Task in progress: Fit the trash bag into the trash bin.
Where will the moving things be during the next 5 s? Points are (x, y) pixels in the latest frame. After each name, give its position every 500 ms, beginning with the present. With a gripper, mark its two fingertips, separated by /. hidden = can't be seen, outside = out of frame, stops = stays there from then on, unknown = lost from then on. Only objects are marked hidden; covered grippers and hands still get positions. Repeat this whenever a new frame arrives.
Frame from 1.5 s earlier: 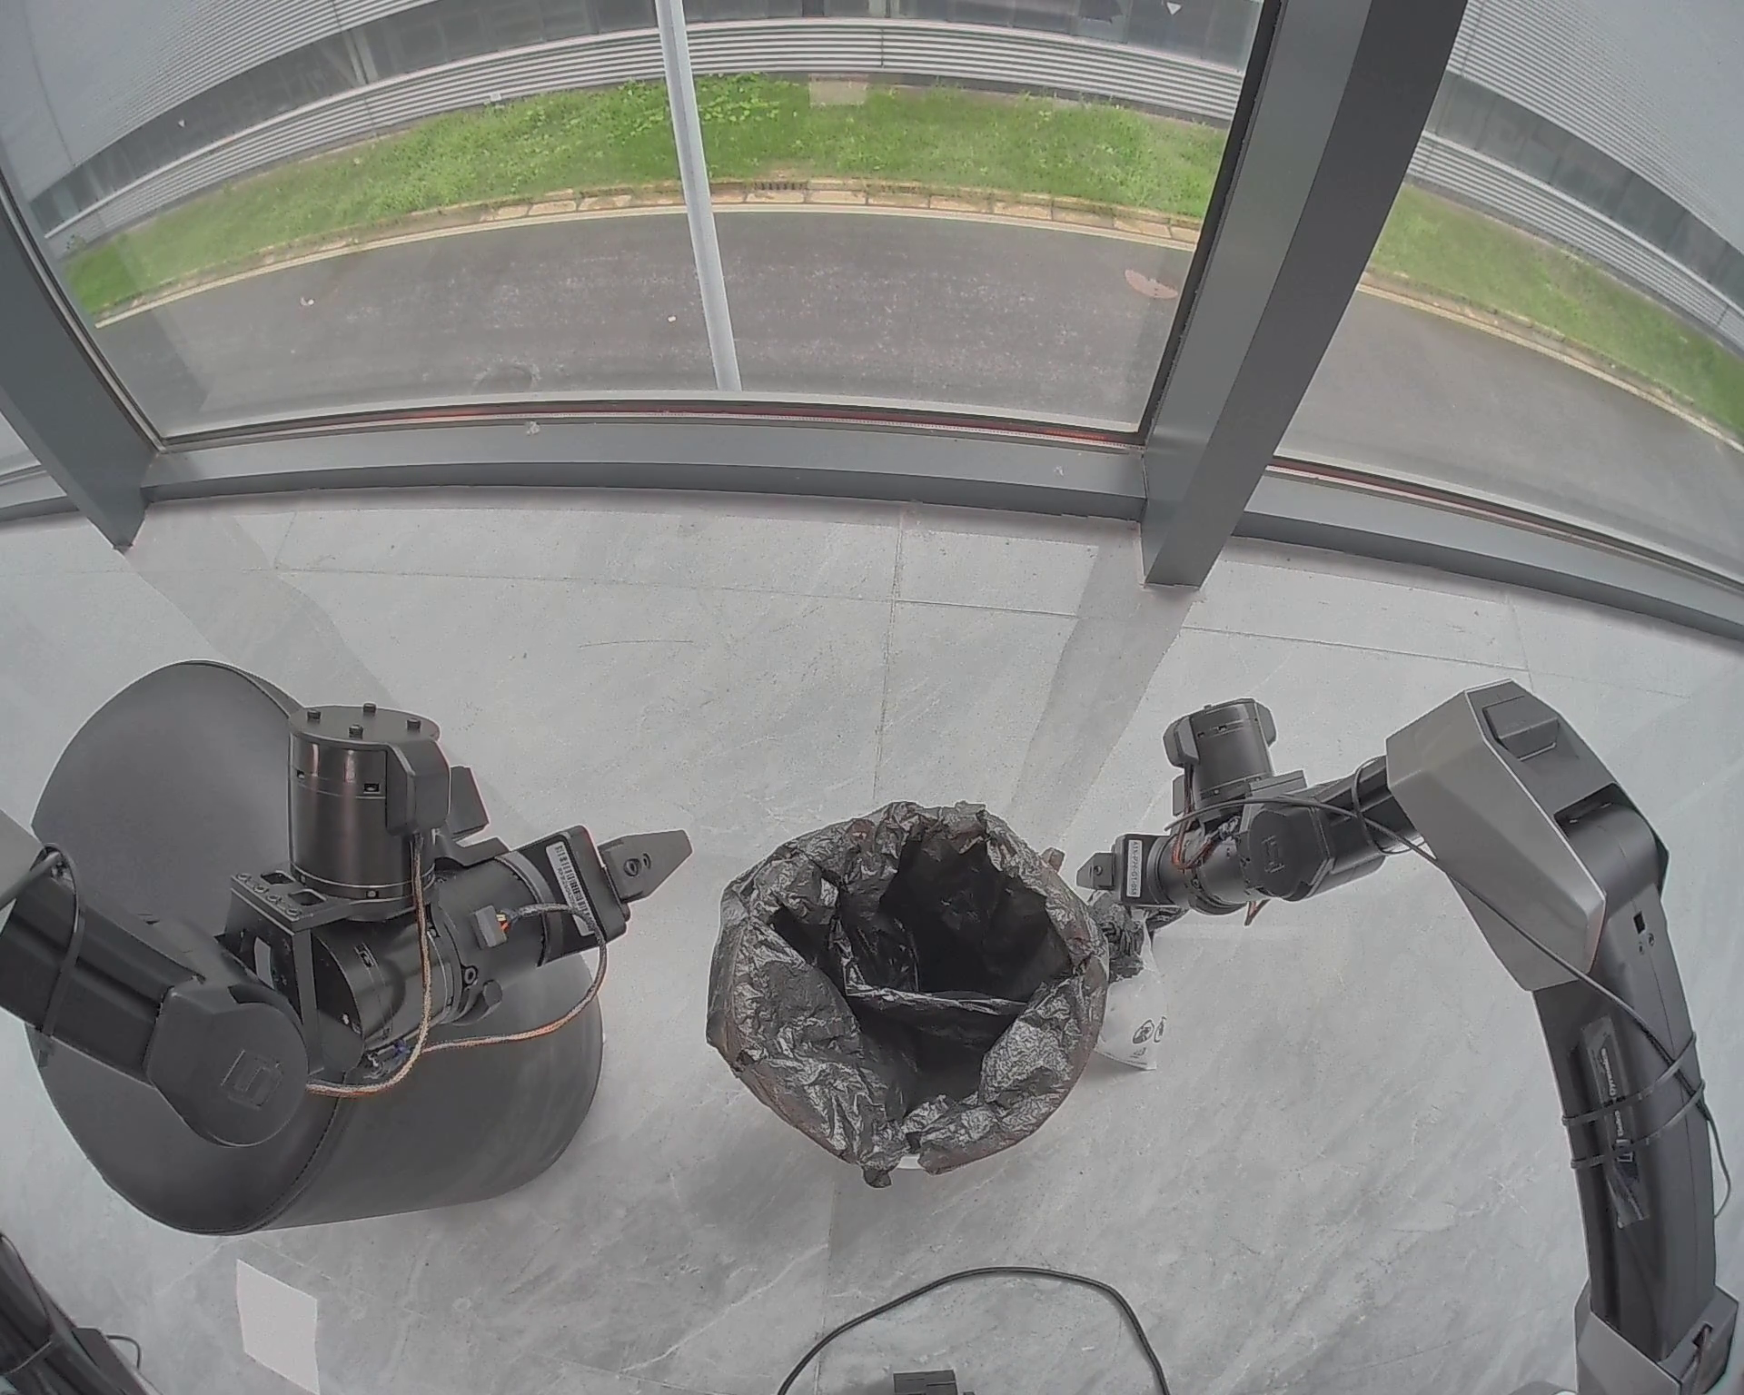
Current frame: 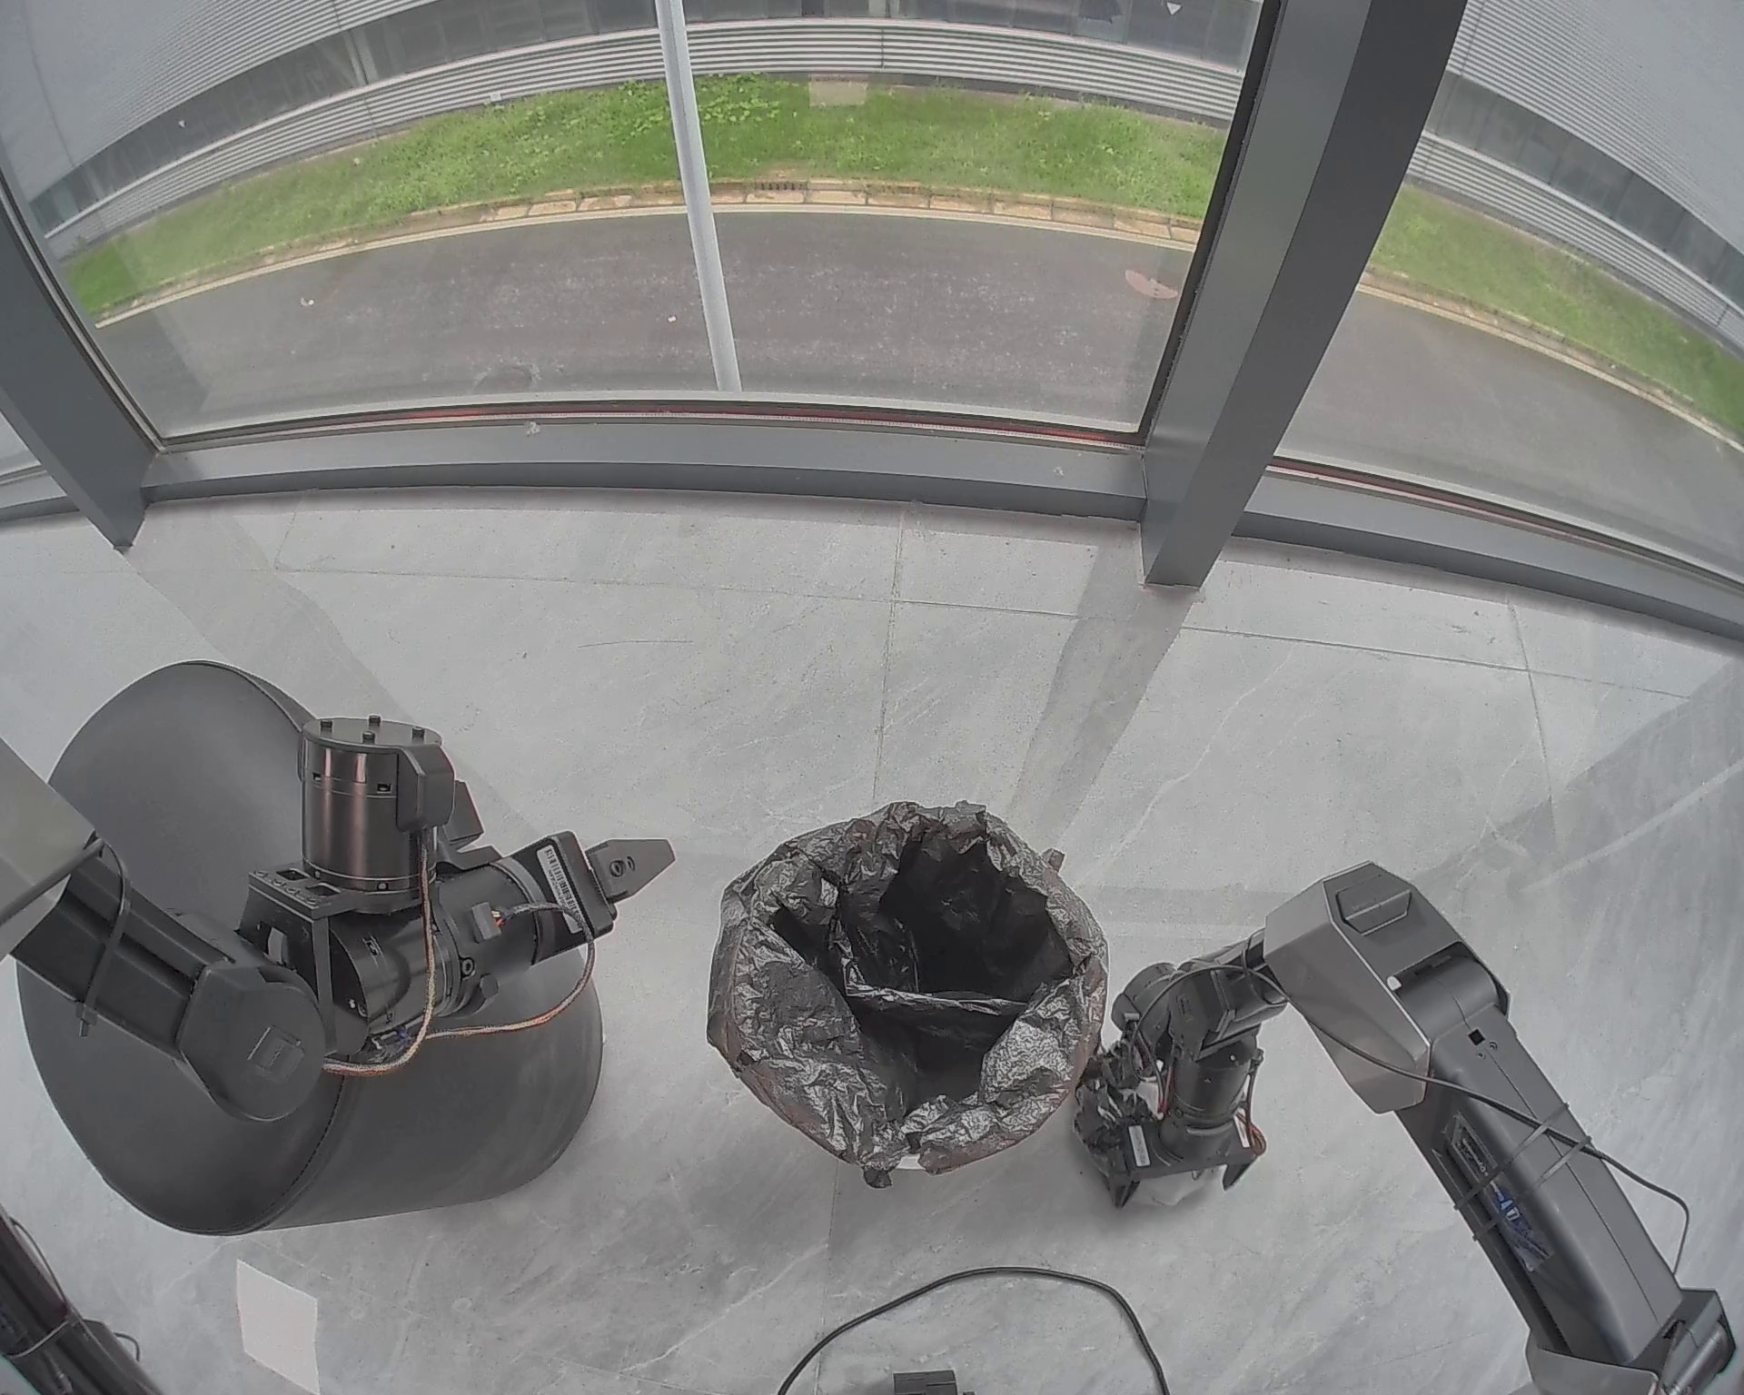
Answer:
black trash bag roll with white label: (1147, 1123) (1149, 1126) (1150, 1128) (1150, 1128) (1150, 1129) (1148, 1134) (1147, 1139) (1160, 1124) (1161, 1029) (1111, 948) (1033, 983)
robot's right gripper: (1121, 1200)/(1222, 1183) (1126, 1203)/(1229, 1187) (1098, 1119)/(1204, 1092) (1080, 1154)/(1156, 1097) (1100, 1157)/(1176, 1104) (1111, 1144)/(1191, 1089) (1101, 1163)/(1179, 1110) (1142, 1138)/(1148, 1134) (1203, 1014)/(1209, 1009) (1067, 911)/(1076, 902) (1030, 887)/(1041, 879)

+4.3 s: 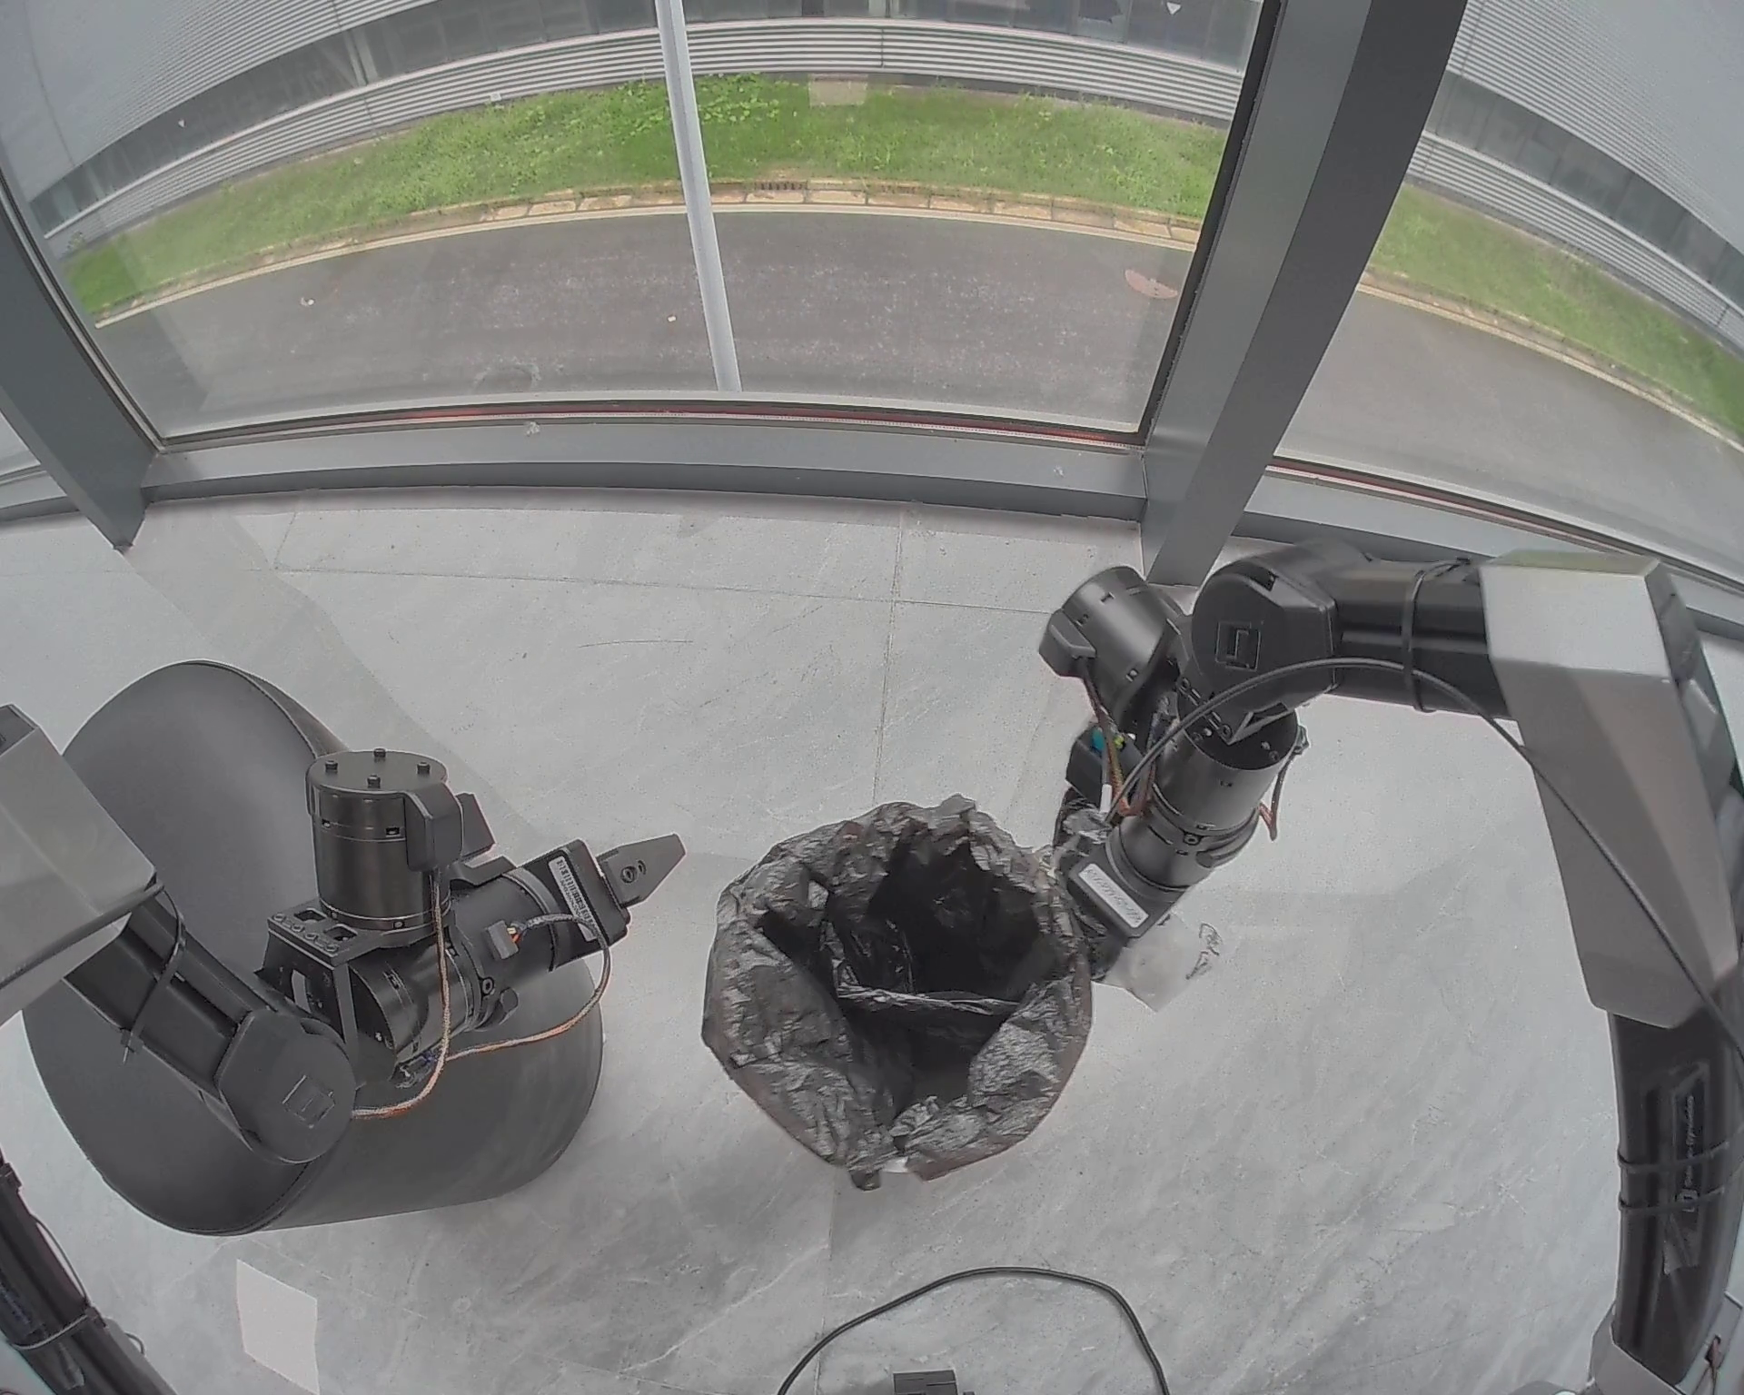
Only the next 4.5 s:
black trash bag roll with white label: (1142, 935) (1064, 969) (986, 1004) (949, 1013) (923, 1015) (901, 1010) (891, 1005) stops
robot's left gripper: (565, 914)/(679, 865) (564, 915)/(679, 866) (568, 918)/(682, 870) (568, 919)/(683, 871) (571, 922)/(686, 874) (575, 930)/(690, 884) (577, 931)/(692, 885) (578, 932)/(693, 886) (582, 933)/(697, 888) (537, 865)/(666, 818)
robot's right gripper: (1127, 913)/(1134, 906) (1044, 879)/(1053, 870) (965, 967)/(975, 961) (832, 996)/(969, 932) (809, 1003)/(946, 945) (841, 1014)/(954, 962) (855, 1027)/(964, 975) (800, 936)/(924, 875) (757, 927)/(887, 859) (935, 1011)/(1065, 903)

